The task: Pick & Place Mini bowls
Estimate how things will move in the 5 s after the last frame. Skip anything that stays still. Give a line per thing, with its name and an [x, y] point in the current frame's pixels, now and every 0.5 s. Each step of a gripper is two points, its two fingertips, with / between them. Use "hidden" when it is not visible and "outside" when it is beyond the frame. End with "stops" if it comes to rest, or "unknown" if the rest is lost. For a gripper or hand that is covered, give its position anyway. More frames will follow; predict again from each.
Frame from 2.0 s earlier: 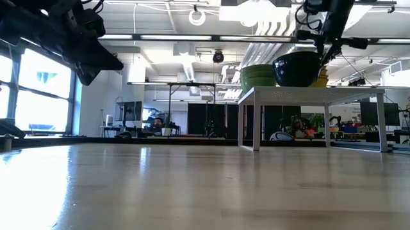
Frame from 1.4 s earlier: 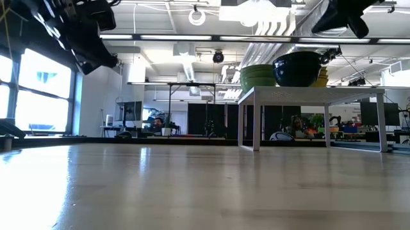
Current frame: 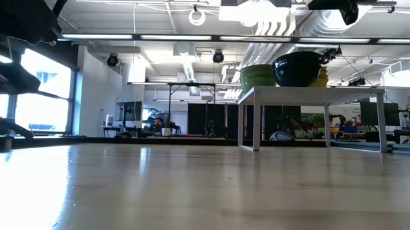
dark blue mini bowl: hidden [16, 64] [225, 82] [262, 114] [256, 137] [257, 138] [257, 138] [257, 138] [257, 138] [257, 138] [251, 125]
robot's left gripper: outside [29, 57]/[28, 55] [202, 76]/[202, 76] [237, 99]/[237, 99] [224, 118]/[228, 116] [223, 61]/[233, 49] [207, 29]/[208, 28] [165, 23]/[165, 22] [139, 36]/[139, 35] [131, 50]/[131, 49] [122, 48]/[121, 48]
robot's right gripper: [307, 8]/[307, 8] [307, 8]/[307, 8] [307, 7]/[307, 7] [307, 8]/[307, 8] [307, 8]/[307, 8] [307, 7]/[307, 7] outside outside outside [303, 41]/[300, 61] [266, 135]/[257, 124]

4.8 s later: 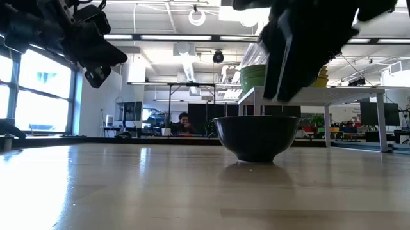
dark blue mini bowl: [257, 138] [243, 106] [230, 73] [241, 26] [273, 17] [293, 41] [297, 56] [296, 62] stops
robot's left gripper: [126, 45]/[126, 45] [115, 48]/[115, 48] [108, 40]/[108, 40] [98, 33]/[97, 32] [103, 38]/[103, 38] [105, 40]/[105, 39] [106, 41]/[106, 40] [106, 41]/[106, 40] [106, 41]/[106, 41] [108, 42]/[107, 42] [109, 33]/[109, 32]
robot's right gripper: [282, 99]/[270, 97] [249, 139]/[248, 134] [227, 98]/[227, 99] outside [283, 12]/[283, 12] [296, 40]/[296, 40] [296, 56]/[296, 56] [290, 53]/[290, 54] [285, 44]/[286, 46] [268, 47]/[269, 47] [232, 29]/[232, 29]

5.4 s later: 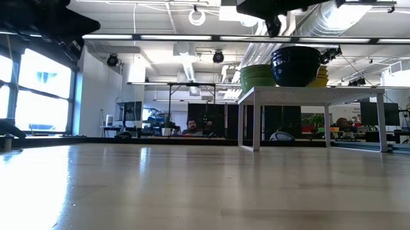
robot's left gripper: [99, 15]/[99, 15] [96, 20]/[96, 20] [98, 29]/[98, 29] [96, 33]/[96, 33] [97, 24]/[97, 24] [100, 33]/[100, 32] [108, 44]/[108, 44] [113, 46]/[113, 46] [113, 62]/[113, 62] stops
robot's right gripper: [233, 10]/[233, 10] [276, 0]/[276, 0] [286, 14]/[286, 14] [287, 14]/[287, 14] [302, 15]/[302, 15] [313, 29]/[313, 29] [310, 39]/[310, 39] [308, 45]/[308, 45] [307, 53]/[307, 53] stops

